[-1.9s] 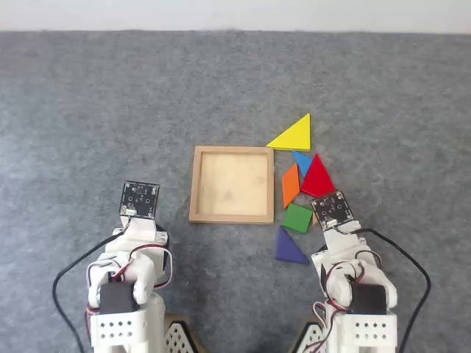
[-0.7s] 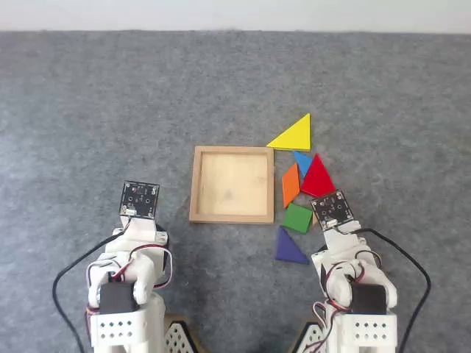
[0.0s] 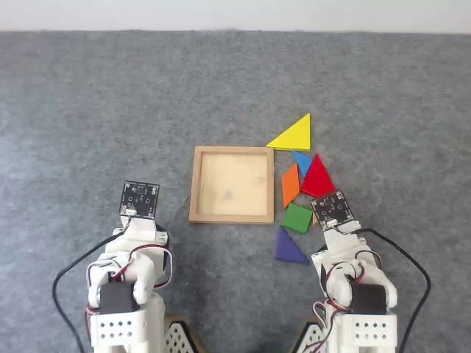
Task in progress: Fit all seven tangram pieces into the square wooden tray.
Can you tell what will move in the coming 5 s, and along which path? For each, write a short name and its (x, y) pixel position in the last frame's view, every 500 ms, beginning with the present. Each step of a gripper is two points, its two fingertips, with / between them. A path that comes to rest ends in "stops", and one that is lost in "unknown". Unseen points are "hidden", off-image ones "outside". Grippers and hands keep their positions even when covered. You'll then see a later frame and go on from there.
large red triangle: (320, 183) (320, 183) (320, 183) hidden hidden hidden (320, 183) hidden hidden (318, 178) (310, 171)
orange parallelogram: (291, 185) (291, 185) (291, 185) (291, 185) (291, 185) (291, 185) (291, 185) (282, 192) stops
small light blue triangle: (303, 162) (303, 162) (303, 162) hidden hidden (303, 162) (303, 162) hidden hidden (298, 159) (288, 156)
left gripper: (146, 239)/(153, 240) (146, 239)/(153, 240) (146, 240)/(154, 241) (147, 240)/(154, 242) (166, 224)/(174, 227) (182, 187)/(189, 189) (181, 185)/(188, 187) (177, 184)/(185, 186) (173, 182)/(180, 184) stops
right gripper: (329, 249)/(336, 246) (327, 249)/(334, 246) (323, 244)/(331, 240) (312, 212)/(320, 208) (303, 188)/(311, 185) (305, 175)/(313, 172) (306, 172)/(313, 169) (295, 183)/(302, 179) (300, 181)/(308, 176) (307, 178)/(316, 173) (310, 174)/(322, 168)

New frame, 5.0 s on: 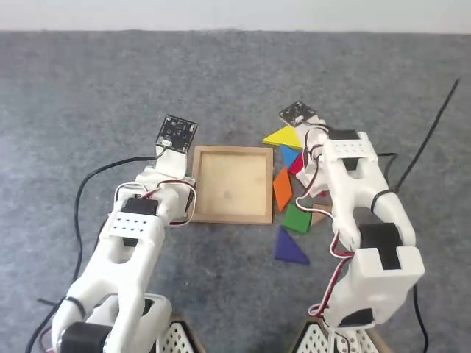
large red triangle: (310, 171) (310, 171) (310, 171) (310, 171) hidden hidden hidden hidden (336, 182) (342, 183) (347, 185)
left gripper: (173, 182)/(180, 184) (173, 182)/(180, 184) (173, 182)/(180, 184) (173, 182)/(180, 184) (172, 182)/(179, 184) (165, 181)/(173, 182) (160, 180)/(167, 181) (159, 179)/(166, 181) (159, 179)/(166, 181) (159, 179)/(166, 181) (152, 180)/(160, 181)
right gripper: (310, 174)/(322, 168) (322, 168)/(333, 163) (311, 162)/(322, 156) (304, 159)/(315, 154) (314, 171)/(324, 164) (317, 175)/(327, 167) (317, 180)/(327, 172) (316, 179)/(328, 169) (317, 186)/(334, 170) (322, 185)/(339, 167) (308, 185)/(322, 168)

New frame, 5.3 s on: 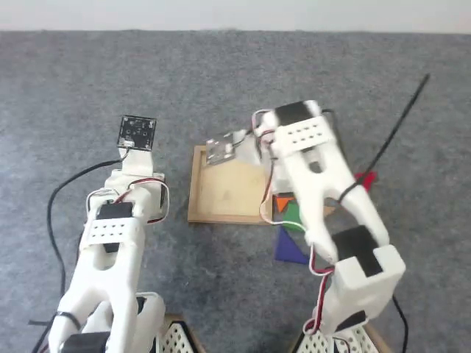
left gripper: (142, 181)/(149, 182) (165, 181)/(172, 183) (196, 180)/(204, 183) (192, 180)/(200, 183) (188, 183)/(195, 186) (183, 186)/(191, 189) stops
right gripper: (280, 189)/(291, 171) (355, 189)/(370, 178) (369, 203)/(387, 204) (351, 189)/(369, 198) (348, 181)/(367, 194) (344, 172)/(365, 190) (346, 170)/(371, 193) (347, 170)/(375, 196) (348, 170)/(375, 196) (345, 173)/(375, 196) (342, 174)/(372, 197)

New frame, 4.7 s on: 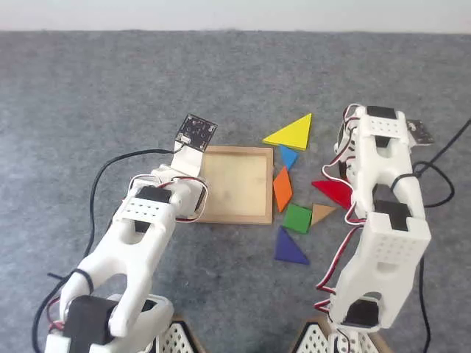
large red triangle: (344, 190) (344, 190) (344, 190) (344, 190) (344, 190) (344, 186) (345, 185) (350, 185) (353, 185) (358, 179) (363, 174)
right gripper: (344, 174)/(375, 196) (341, 174)/(371, 198) (339, 173)/(367, 200) (336, 173)/(363, 201) (337, 174)/(363, 202) (340, 175)/(356, 202) (341, 176)/(350, 201) (345, 176)/(358, 200) (346, 176)/(366, 198) (349, 171)/(373, 186) (353, 166)/(379, 175)

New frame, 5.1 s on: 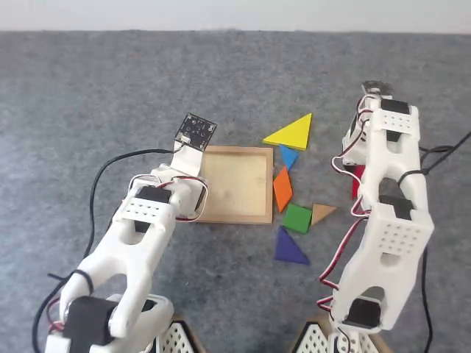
large red triangle: (364, 173) (363, 173) (361, 173) (359, 172) (358, 172) stops
right gripper: (353, 165)/(380, 173) (354, 165)/(381, 172) (345, 166)/(383, 173) (339, 167)/(384, 176) (339, 168)/(384, 179) (340, 169)/(382, 183) (339, 168)/(381, 181) (341, 169)/(372, 182) (341, 173)/(372, 166) stops

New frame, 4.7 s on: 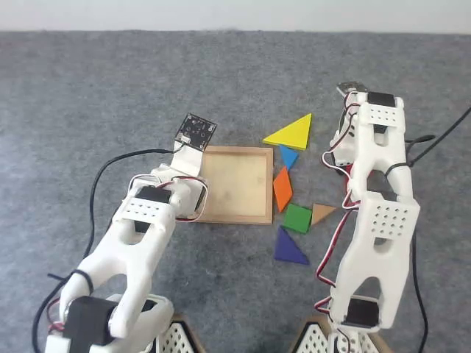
large red triangle: (355, 169) (356, 170) (357, 171) (352, 170) (323, 166) (307, 178) stops
left gripper: (183, 187)/(190, 190) (183, 187)/(190, 190) (183, 187)/(190, 190) (183, 187)/(190, 190) (181, 187)/(189, 189) (175, 186)/(182, 188) (164, 185)/(171, 187) stops
right gripper: (341, 174)/(372, 163) (342, 174)/(374, 164) (343, 175)/(376, 165) (337, 173)/(371, 163) (299, 167)/(330, 156) (264, 177)/(297, 167) (335, 181)/(373, 177) (310, 180)/(345, 177) (291, 172)/(325, 174) (291, 170)/(324, 173) (294, 174)/(326, 170)

